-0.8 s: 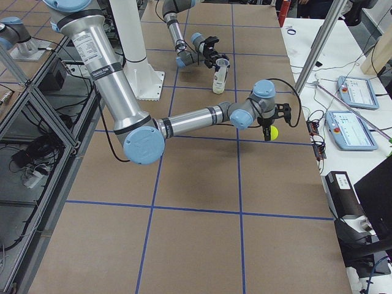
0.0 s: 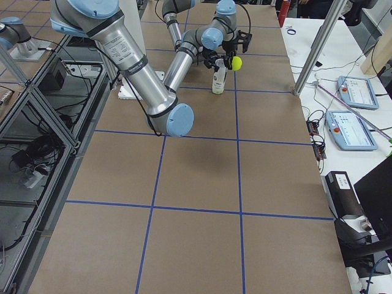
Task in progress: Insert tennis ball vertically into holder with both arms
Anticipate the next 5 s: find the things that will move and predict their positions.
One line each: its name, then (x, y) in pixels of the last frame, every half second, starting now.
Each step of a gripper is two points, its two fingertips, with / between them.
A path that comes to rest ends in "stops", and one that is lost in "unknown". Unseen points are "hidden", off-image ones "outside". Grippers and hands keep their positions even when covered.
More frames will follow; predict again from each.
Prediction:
yellow tennis ball: (235, 63) (229, 70) (223, 76) (220, 80) (220, 80) (219, 80) (218, 79) (216, 79) stops
robot's left gripper: (229, 67)/(218, 71) (229, 67)/(218, 71) (229, 67)/(218, 71) (229, 67)/(218, 71) (229, 67)/(218, 70) (228, 66)/(218, 70) (228, 66)/(218, 69) (228, 61)/(216, 64) (228, 57)/(215, 60) (228, 45)/(215, 49) (239, 28)/(227, 34)
robot's right gripper: (235, 62)/(231, 71) (221, 49)/(217, 56) (221, 45)/(215, 56) (221, 45)/(215, 56) (227, 47)/(223, 59) (244, 64)/(243, 76) (255, 103)/(259, 118) (260, 137)/(267, 154) (260, 142)/(267, 159) (252, 156)/(257, 174) (237, 178)/(241, 199)

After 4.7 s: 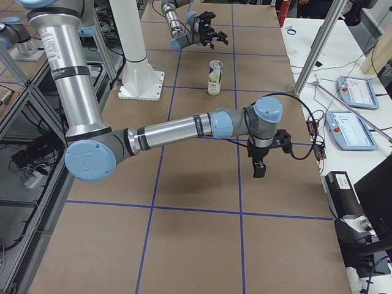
robot's left gripper: (229, 39)/(216, 44) (245, 22)/(234, 29) (251, 3)/(242, 7) outside outside outside outside stops
robot's right gripper: (248, 162)/(253, 181) (231, 185)/(236, 206) (223, 193)/(227, 215) (222, 194)/(227, 216) (222, 196)/(226, 218) (220, 198)/(224, 220) (220, 199)/(224, 221) (221, 198)/(225, 220) (221, 199)/(224, 221) (219, 201)/(222, 223) (219, 202)/(222, 224)

